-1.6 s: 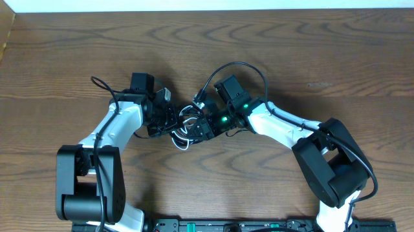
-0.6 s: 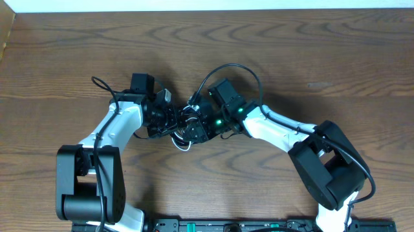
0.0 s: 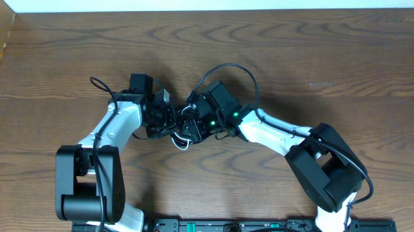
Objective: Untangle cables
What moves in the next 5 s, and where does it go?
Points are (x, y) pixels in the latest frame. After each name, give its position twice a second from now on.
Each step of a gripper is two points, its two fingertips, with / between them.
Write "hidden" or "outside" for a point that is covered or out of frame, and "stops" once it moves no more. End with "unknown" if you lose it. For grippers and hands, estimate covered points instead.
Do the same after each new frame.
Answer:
robot's left gripper: (178, 129)/(186, 125) (178, 129)/(186, 125) (177, 120)/(184, 115) (179, 119)/(184, 117) (186, 121)/(191, 119) (186, 121)/(189, 119) (185, 120)/(189, 119) (185, 121)/(188, 120) (185, 121)/(188, 120) (185, 121)/(189, 119) (187, 118)/(188, 117)
robot's right gripper: (180, 133)/(190, 129) (193, 127)/(204, 125) (191, 132)/(201, 127) (188, 137)/(196, 132) (188, 138)/(197, 133) (184, 140)/(189, 137) (182, 140)/(182, 140) (182, 139)/(182, 139) (181, 136)/(183, 135) (177, 133)/(180, 133) (174, 136)/(174, 136)

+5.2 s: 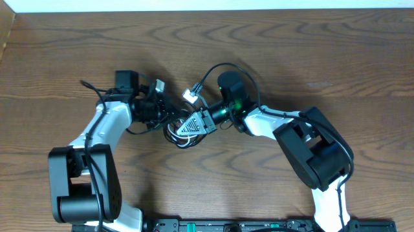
white cable: (182, 131) (182, 134) (191, 125) (195, 131) (191, 133) (190, 133) (190, 130) (191, 128) (191, 127) (189, 129) (187, 131)
robot's left gripper: (183, 114)/(184, 113) (178, 114)/(178, 114) (169, 125)/(179, 118) (173, 132)/(185, 121) (170, 138)/(184, 129) (174, 132)/(179, 129) (176, 130)/(177, 130) (175, 131)/(176, 130) (173, 133)/(179, 129) (173, 133)/(179, 129) (183, 126)/(184, 125)
robot's right gripper: (178, 133)/(178, 133) (186, 125)/(186, 125) (198, 116)/(198, 116) (203, 129)/(203, 129) (197, 131)/(197, 131) (193, 130)/(193, 130) (197, 117)/(197, 117) (195, 108)/(195, 108) (196, 109)/(196, 109) (202, 118)/(202, 118) (193, 126)/(193, 126)

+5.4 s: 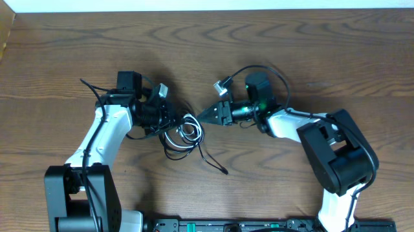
black cable: (184, 136) (188, 123) (192, 110) (202, 112) (212, 118) (208, 118) (209, 122) (209, 120) (205, 122) (200, 124) (196, 124)
white cable: (186, 132) (191, 119) (196, 105) (206, 108) (216, 113) (214, 114) (212, 118) (208, 116) (204, 120) (198, 126) (194, 131)
robot's left gripper: (182, 122)/(184, 121) (184, 95)/(185, 95) (196, 92)/(197, 92) (211, 101)/(212, 101) (215, 104)/(215, 104) (213, 103)/(214, 103) (209, 101)/(210, 101) (208, 101)/(208, 101) (197, 98)/(197, 97) (200, 100)/(200, 99) (201, 99)/(202, 98)
robot's right gripper: (199, 118)/(203, 119) (224, 112)/(226, 114) (244, 99)/(242, 98) (237, 109)/(233, 100) (233, 112)/(229, 106) (225, 119)/(222, 114) (222, 116)/(222, 116) (233, 110)/(230, 105) (220, 115)/(218, 112) (212, 120)/(207, 113) (202, 126)/(199, 121)

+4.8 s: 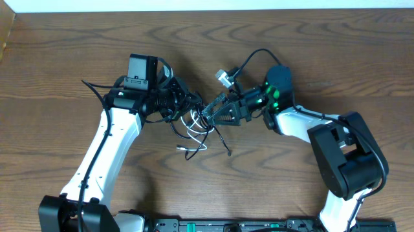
black cable: (197, 126) (198, 125) (202, 122) (202, 119) (204, 123) (207, 127) (208, 128) (218, 121) (227, 116) (224, 115) (222, 112)
white cable: (195, 130) (195, 132) (196, 130) (195, 126) (197, 130) (199, 133) (202, 133) (212, 126) (223, 119) (221, 119) (218, 120)
robot's left gripper: (200, 100)/(201, 99) (203, 99)/(203, 98) (204, 99)/(205, 98) (202, 98)/(203, 97) (207, 100)/(207, 99) (207, 100)/(208, 99) (201, 102)/(208, 96) (185, 113)/(203, 100) (167, 123)/(189, 110) (157, 134)/(181, 123) (158, 137)/(180, 128)
robot's right gripper: (209, 122)/(204, 115) (196, 130)/(193, 125) (196, 125)/(196, 125) (208, 125)/(202, 116) (212, 122)/(205, 111) (205, 128)/(199, 120) (199, 127)/(199, 127) (211, 112)/(211, 112) (220, 109)/(220, 109) (203, 115)/(212, 110) (206, 117)/(230, 101)

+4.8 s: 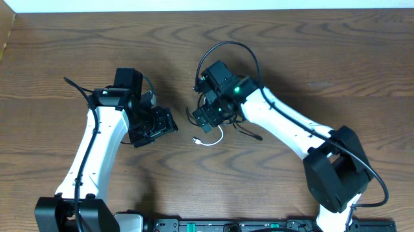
black cable: (221, 112) (223, 111) (226, 109) (224, 111) (215, 117) (213, 119) (212, 120) (215, 120) (224, 121) stops
white cable: (218, 120) (218, 119) (218, 118) (214, 120) (206, 124) (205, 127) (206, 128) (208, 129) (212, 117) stops
robot's left gripper: (156, 138)/(178, 129) (188, 122)/(190, 122) (220, 113)/(230, 113) (217, 120)/(219, 120) (192, 137)/(193, 138) (199, 114)/(202, 114) (219, 119)/(232, 115) (226, 127)/(228, 127) (216, 124)/(217, 124) (209, 121)/(219, 119) (213, 116)/(223, 113)
robot's right gripper: (198, 123)/(221, 107) (232, 105)/(258, 94) (260, 98)/(287, 96) (243, 118)/(267, 115) (254, 118)/(254, 118) (259, 116)/(261, 116) (256, 117)/(267, 114) (260, 115)/(273, 113) (260, 115)/(273, 113) (254, 115)/(274, 111) (235, 106)/(251, 100)

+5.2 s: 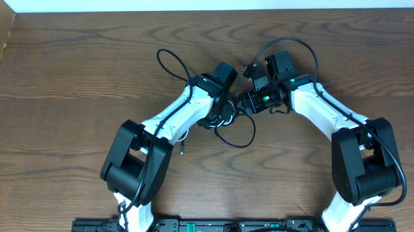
robot's left gripper: (212, 119)/(222, 116) (202, 119)/(209, 116) (204, 122)/(211, 119) (213, 125)/(217, 124) (215, 120)/(221, 118) (215, 119)/(222, 117) (217, 121)/(223, 118) (217, 123)/(223, 120) (212, 121)/(218, 118) (208, 123)/(219, 118) (200, 127)/(226, 115)
robot's right gripper: (235, 106)/(250, 100) (228, 108)/(244, 100) (231, 106)/(239, 102) (239, 104)/(244, 102) (235, 110)/(245, 106) (235, 106)/(245, 101) (228, 112)/(239, 105) (237, 109)/(241, 106) (232, 113)/(246, 105) (228, 114)/(243, 105) (228, 114)/(244, 105)

